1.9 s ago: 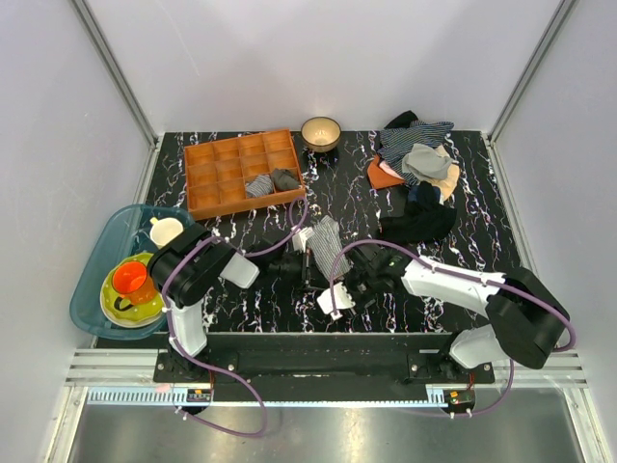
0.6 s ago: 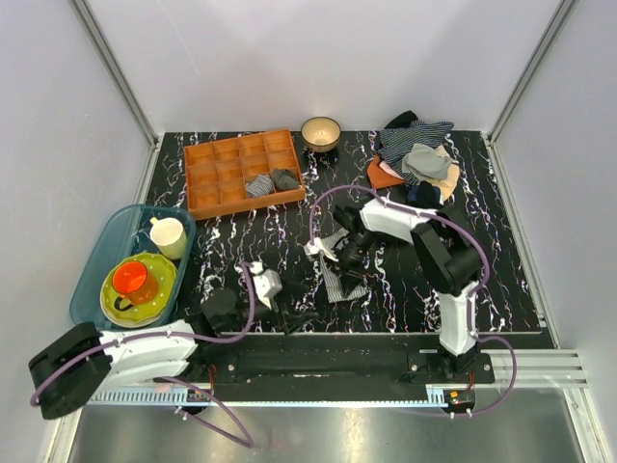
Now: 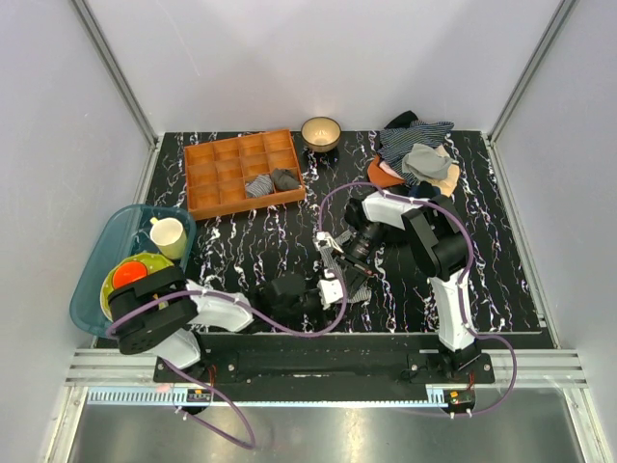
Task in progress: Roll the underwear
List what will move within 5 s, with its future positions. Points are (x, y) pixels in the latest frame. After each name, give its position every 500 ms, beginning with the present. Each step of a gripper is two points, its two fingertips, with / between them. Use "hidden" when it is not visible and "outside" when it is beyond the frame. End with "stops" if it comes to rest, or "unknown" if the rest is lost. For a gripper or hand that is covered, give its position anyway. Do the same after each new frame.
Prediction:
grey striped underwear: (344, 267) (346, 268) (347, 265) (348, 260) (345, 256) (345, 262) (351, 270) (358, 273) (361, 273) (363, 269) (365, 266)
left gripper: (347, 306)/(345, 292) (360, 300)/(359, 287) (344, 292)/(342, 284) (344, 286)/(343, 278) (333, 278)/(332, 267) (321, 295)/(314, 276) (338, 301)/(332, 283) (366, 287)/(364, 276) (373, 283)/(372, 273) (365, 281)/(366, 272) (357, 278)/(360, 271)
right gripper: (350, 296)/(366, 279) (353, 287)/(367, 274) (376, 269)/(400, 264) (370, 296)/(370, 279) (359, 296)/(351, 277) (354, 287)/(360, 274) (359, 286)/(374, 274) (363, 279)/(377, 268) (368, 269)/(379, 261) (379, 285)/(380, 270) (390, 301)/(382, 279)

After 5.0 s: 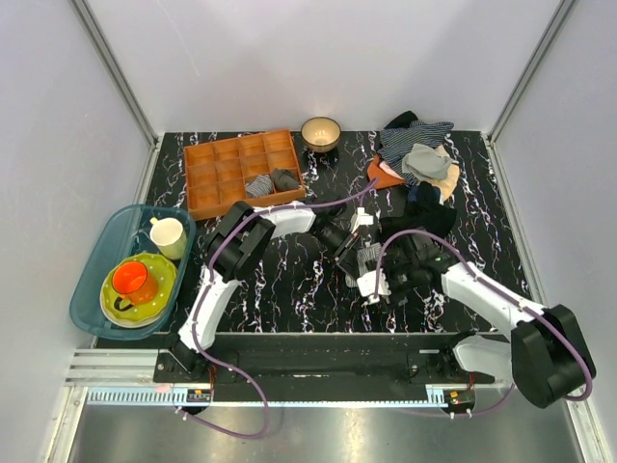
grey striped underwear: (365, 265) (367, 263) (363, 265) (368, 276) (370, 277) (372, 278) (375, 280) (373, 285) (363, 286) (318, 243) (257, 186)
left gripper: (357, 278)/(360, 271) (351, 276)/(353, 268) (324, 281)/(320, 267) (346, 293)/(346, 272) (358, 285)/(356, 274) (366, 282)/(363, 275) (368, 283)/(365, 276) (364, 286)/(361, 279) (354, 288)/(351, 281) (309, 249)/(309, 242) (249, 197)/(253, 190)
right gripper: (391, 303)/(382, 280) (380, 294)/(376, 275) (368, 274)/(384, 268) (372, 282)/(389, 270) (374, 283)/(391, 271) (376, 284)/(392, 271) (378, 285)/(394, 272) (380, 278)/(397, 266) (381, 267)/(401, 256) (380, 261)/(404, 254) (379, 258)/(406, 255)

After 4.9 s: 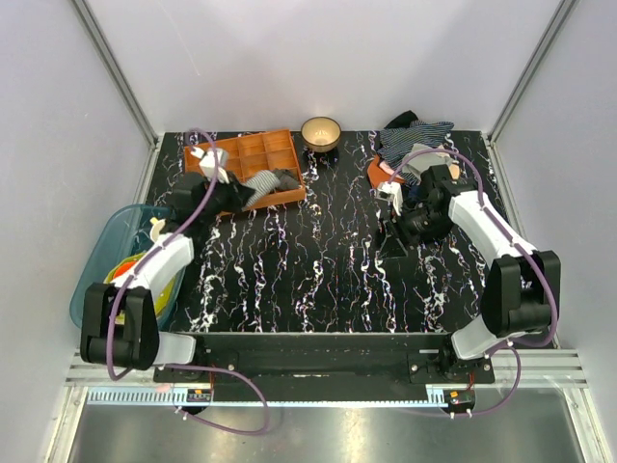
grey striped underwear: (259, 186) (242, 185) (231, 185) (234, 185) (241, 182) (241, 188) stops
left gripper: (251, 198)/(255, 190) (233, 194)/(237, 186) (223, 191)/(227, 185) (225, 191)/(230, 185) (231, 191)/(237, 186) (232, 196)/(239, 194) (232, 188)/(241, 187) (235, 185)/(245, 184) stops

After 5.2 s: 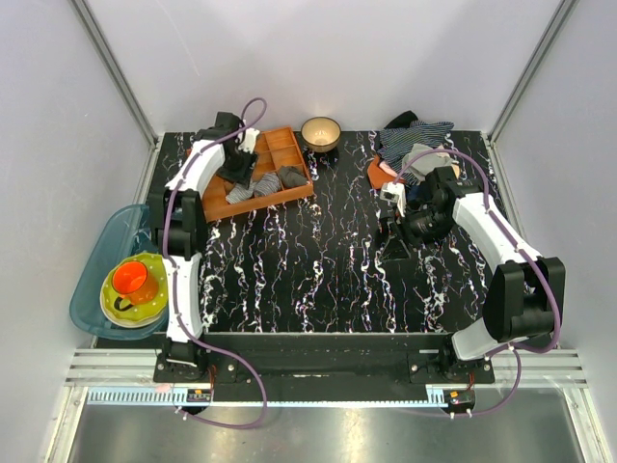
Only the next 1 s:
left gripper: (236, 185)/(248, 187) (236, 175)/(247, 173) (221, 217)/(235, 197)
right gripper: (382, 259)/(410, 258) (386, 253)/(412, 252) (405, 217)/(423, 221)

